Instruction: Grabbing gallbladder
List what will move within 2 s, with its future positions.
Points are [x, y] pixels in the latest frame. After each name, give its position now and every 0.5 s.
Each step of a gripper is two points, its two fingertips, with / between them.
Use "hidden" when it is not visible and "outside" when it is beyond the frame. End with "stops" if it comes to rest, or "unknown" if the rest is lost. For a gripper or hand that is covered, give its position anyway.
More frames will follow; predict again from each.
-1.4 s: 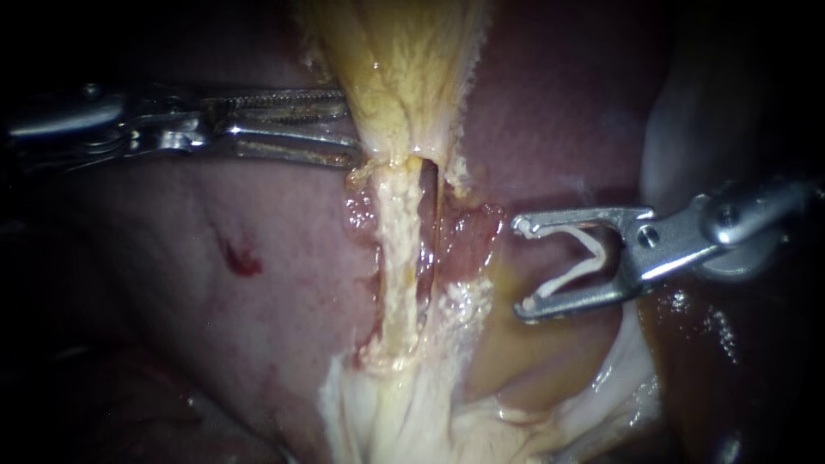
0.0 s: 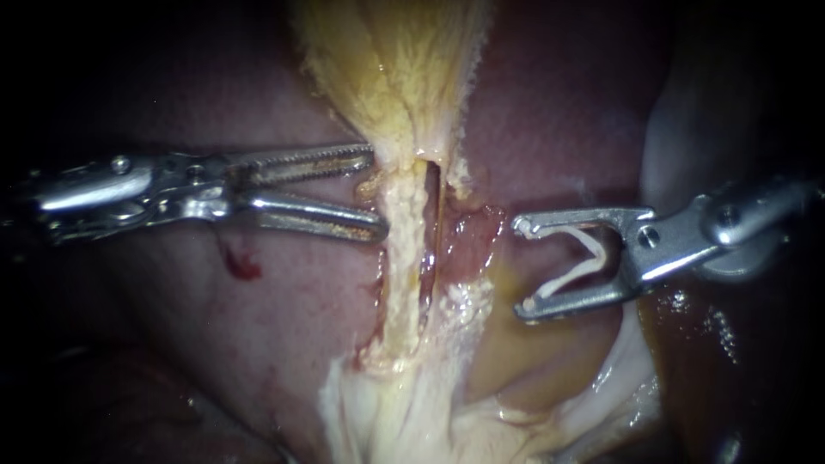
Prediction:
yellow gallbladder: [398, 72] [398, 73] [398, 75] [389, 75] [381, 72]
left gripper: [373, 153]/[384, 231] [385, 166]/[395, 203] [385, 187]/[389, 205] [334, 173]/[333, 188] [296, 137]/[294, 154]

